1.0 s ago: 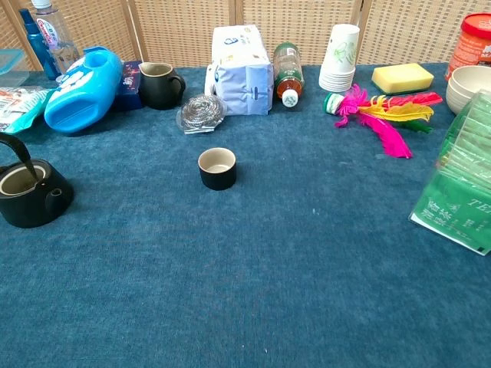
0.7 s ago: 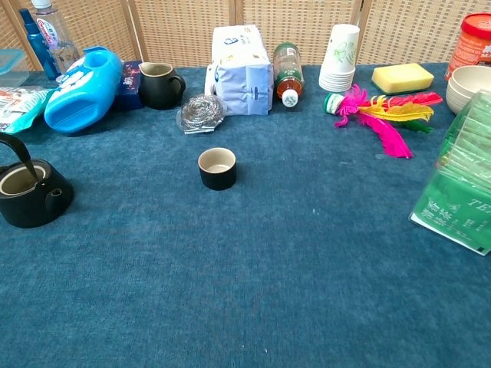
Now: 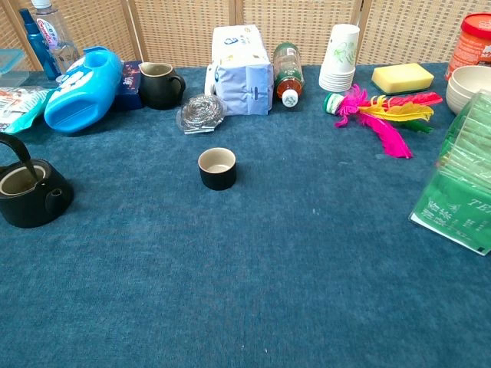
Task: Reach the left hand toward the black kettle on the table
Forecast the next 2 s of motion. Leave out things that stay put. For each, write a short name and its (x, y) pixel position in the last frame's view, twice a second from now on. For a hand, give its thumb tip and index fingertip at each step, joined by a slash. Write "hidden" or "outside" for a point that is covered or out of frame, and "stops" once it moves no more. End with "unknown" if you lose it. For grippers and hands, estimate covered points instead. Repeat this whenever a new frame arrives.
black kettle: (31, 189) (31, 189) (30, 192) (38, 164) (83, 127)
left hand: outside (21, 161)/(50, 73) (28, 166)/(41, 146) (52, 135)/(34, 119) (94, 101)/(69, 85)

